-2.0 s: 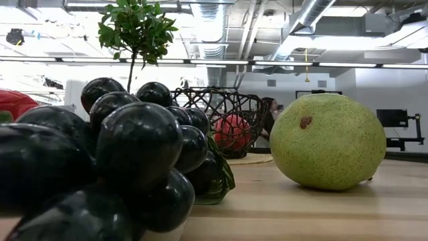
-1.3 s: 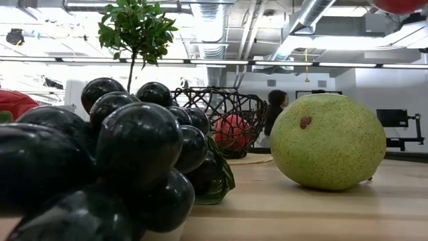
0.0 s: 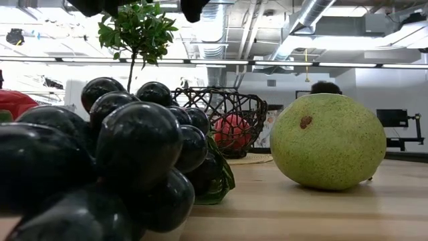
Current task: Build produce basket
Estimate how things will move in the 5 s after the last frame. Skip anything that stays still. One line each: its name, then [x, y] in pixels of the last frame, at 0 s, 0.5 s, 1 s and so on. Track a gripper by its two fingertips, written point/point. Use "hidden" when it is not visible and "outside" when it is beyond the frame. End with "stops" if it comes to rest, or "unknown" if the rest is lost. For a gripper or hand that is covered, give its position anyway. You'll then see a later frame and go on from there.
red bell pepper: hidden hidden hidden hidden hidden hidden hidden [193, 62] [181, 91] [187, 101] hidden
robot's left gripper: outside outside outside outside outside outside [229, 2]/outside [183, 75]/[195, 64] [171, 95]/[185, 88] [175, 107]/[188, 102] [180, 115]/[193, 113]
robot's right gripper: outside outside outside outside outside outside/[238, 4] outside/[252, 27] [299, 46]/[303, 63] stops

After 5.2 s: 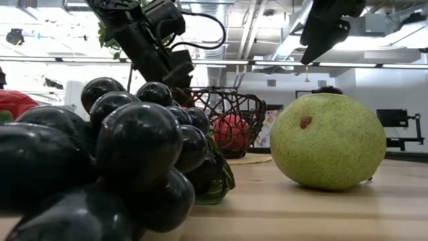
green pear: [328, 142] [328, 142] [328, 142] [328, 142] [328, 142] [270, 141] [265, 140] [263, 140] [263, 140] [265, 140] [268, 141]
robot's left gripper: [180, 114]/[194, 112] [179, 108]/[195, 106] [182, 67]/[189, 53] [181, 26]/outside [173, 20]/outside [175, 21]/outside [175, 22]/outside [165, 16]/outside [150, 1]/outside [150, 3]/outside [147, 9]/outside
robot's right gripper: [301, 44]/[305, 62] [303, 44]/[306, 62] [425, 5]/[405, 53] [415, 17]/[349, 59] [379, 114]/[319, 117] [358, 158]/[297, 150] [303, 176]/[275, 167] [308, 128]/[283, 129] [267, 40]/[241, 70] [252, 86]/[229, 110] [274, 118]/[251, 133]

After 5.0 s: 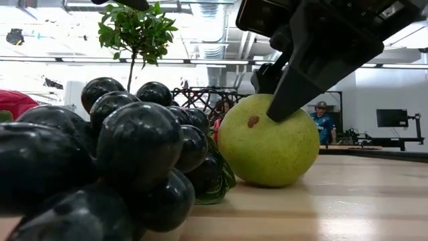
green pear: [268, 141] [267, 116] [266, 91] hidden hidden hidden hidden hidden hidden hidden hidden
robot's left gripper: [147, 9]/outside [145, 10]/outside [158, 7]/outside outside outside outside outside outside outside outside outside
robot's right gripper: [274, 118]/[251, 133] [275, 129]/[259, 137] [272, 78]/[255, 98] outside outside outside outside outside outside outside outside

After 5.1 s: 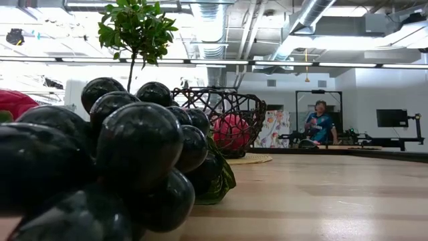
green pear: hidden hidden hidden [213, 0] hidden hidden hidden hidden [187, 1] [189, 50] [194, 82]
robot's left gripper: outside outside outside outside outside outside outside outside outside [189, 44]/[201, 40] [187, 95]/[192, 91]
robot's right gripper: outside outside outside outside [307, 31]/[303, 44] [305, 83]/[300, 80] [310, 80]/[302, 79] stops

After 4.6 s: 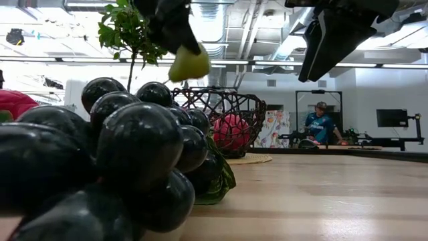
green pear: [190, 63] [194, 87] [199, 111] [203, 130] stops
robot's left gripper: [188, 60]/[197, 54] [188, 99]/[194, 96] [197, 92]/[205, 86] [203, 52]/[207, 24] [202, 15]/outside outside outside outside outside outside outside
robot's right gripper: [310, 79]/[303, 80] [312, 81]/[305, 81] [317, 82]/[308, 82] [353, 81]/[335, 88] outside/[417, 80] outside outside outside outside outside outside

